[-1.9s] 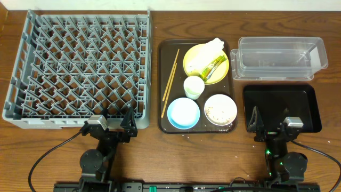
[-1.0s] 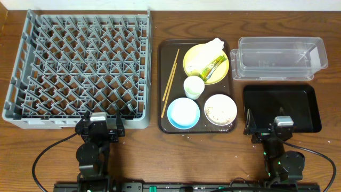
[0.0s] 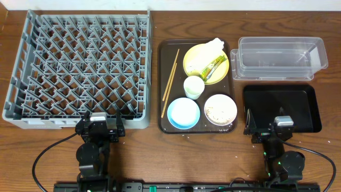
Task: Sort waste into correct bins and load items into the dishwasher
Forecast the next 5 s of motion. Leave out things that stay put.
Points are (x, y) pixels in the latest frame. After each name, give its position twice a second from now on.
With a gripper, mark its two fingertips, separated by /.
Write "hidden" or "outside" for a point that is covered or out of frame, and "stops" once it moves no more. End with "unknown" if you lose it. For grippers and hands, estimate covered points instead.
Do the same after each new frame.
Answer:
robot's left gripper: (90, 112)/(117, 111) (90, 112)/(117, 111) (90, 112)/(117, 111) (90, 112)/(117, 111) (87, 112)/(115, 111) (86, 113)/(114, 111) (82, 108)/(111, 106) (72, 101)/(105, 97) (82, 108)/(112, 106) (88, 117)/(116, 117) (90, 121)/(117, 121)
robot's right gripper: (249, 109)/(279, 108) (249, 109)/(279, 108) (249, 109)/(279, 108) (247, 110)/(276, 107) (243, 108)/(275, 98) (237, 73)/(266, 56) (229, 57)/(253, 39) (198, 42)/(218, 31) (196, 26)/(217, 25) (191, 42)/(216, 43) (194, 50)/(213, 52)

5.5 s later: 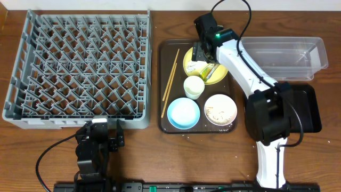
white crumpled napkin: (205, 55) (205, 57) (205, 59) (220, 53) (252, 46) (263, 55) (270, 62) stops
green-yellow snack wrapper: (213, 67) (211, 67) (210, 68) (223, 60) (253, 52) (260, 60) (263, 73) stops
robot's right gripper: (199, 55)/(221, 58) (199, 64)/(220, 68) (209, 66)/(209, 66) (216, 36)/(216, 36) (266, 48)/(266, 48) (269, 52)/(272, 64) (266, 18)/(286, 38) (213, 64)/(236, 66) (201, 103)/(217, 101) (205, 109)/(215, 107) (205, 113)/(207, 112)

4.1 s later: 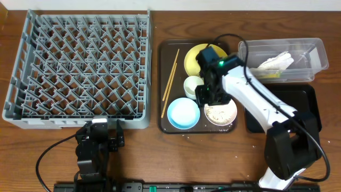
white bowl: (221, 110) (221, 110) (222, 111) (226, 109) (244, 100) (261, 99) (271, 101) (283, 93) (291, 87) (293, 90) (293, 90)
rice food scraps: (220, 113) (220, 113) (221, 113) (226, 112) (244, 103) (261, 105) (271, 111) (280, 117) (282, 115) stops
robot's right gripper: (200, 106)/(214, 104) (205, 109)/(215, 108) (206, 113)/(206, 113) (209, 113)/(209, 113) (228, 97)/(228, 97) (255, 94)/(255, 94) (273, 97)/(273, 97) (287, 91)/(287, 91) (296, 85)/(296, 85) (300, 85)/(300, 85) (300, 85)/(300, 85)

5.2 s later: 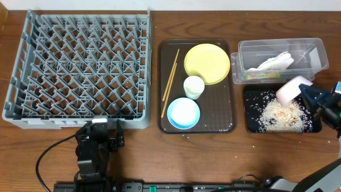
white bowl: (294, 90) (292, 87) (291, 85) (263, 84) (236, 84) (219, 89) (217, 105) (216, 107) stops
robot's right gripper: (301, 85)/(301, 85) (299, 82)/(299, 82) (298, 81)/(298, 81) (245, 72)/(245, 72) (206, 82)/(206, 82) (206, 92)/(206, 92) (202, 107)/(202, 107) (202, 110)/(202, 110) (205, 111)/(207, 110) (200, 102)/(205, 101) (207, 78)/(215, 77)

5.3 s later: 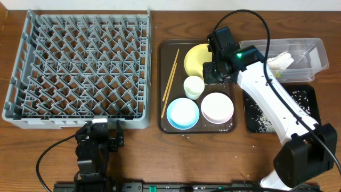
white cup: (194, 87) (194, 87) (194, 87) (196, 86) (200, 76) (206, 67) (202, 65) (193, 56) (177, 67) (166, 75) (160, 80)
robot's left gripper: (90, 123)/(117, 123) (90, 123)/(117, 123) (89, 122)/(117, 122) (89, 122)/(117, 122) (84, 113)/(113, 111) (90, 106)/(115, 101) (130, 72)/(145, 73) (150, 87)/(151, 73) (152, 91)/(152, 77) stops
robot's right gripper: (208, 77)/(216, 76) (209, 77)/(216, 76) (205, 77)/(212, 77) (203, 82)/(204, 82) (205, 79)/(205, 79) (217, 68)/(217, 68) (212, 66)/(212, 66) (202, 53)/(202, 53) (184, 63)/(184, 63) (169, 73)/(169, 73) (161, 77)/(161, 77)

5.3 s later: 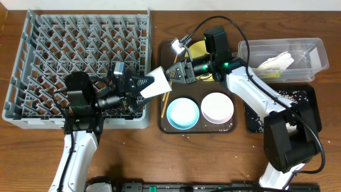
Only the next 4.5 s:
white cup: (156, 83) (157, 81) (154, 84) (155, 85) (156, 85) (156, 82) (140, 72) (124, 65) (116, 81) (107, 92)
robot's left gripper: (154, 93)/(153, 80) (153, 91)/(153, 82) (153, 91)/(153, 79) (154, 91)/(153, 79) (154, 90)/(153, 82) (153, 86)/(152, 80) (134, 75)/(134, 66) (116, 72)/(123, 59) (102, 91)/(117, 79) (93, 98)/(110, 87)
robot's right gripper: (160, 78)/(160, 78) (160, 78)/(160, 78) (159, 79)/(159, 79) (160, 81)/(160, 81) (160, 82)/(160, 82) (166, 81)/(162, 74) (193, 58)/(194, 54) (186, 69)/(197, 66) (190, 70)/(204, 66) (190, 72)/(205, 68)

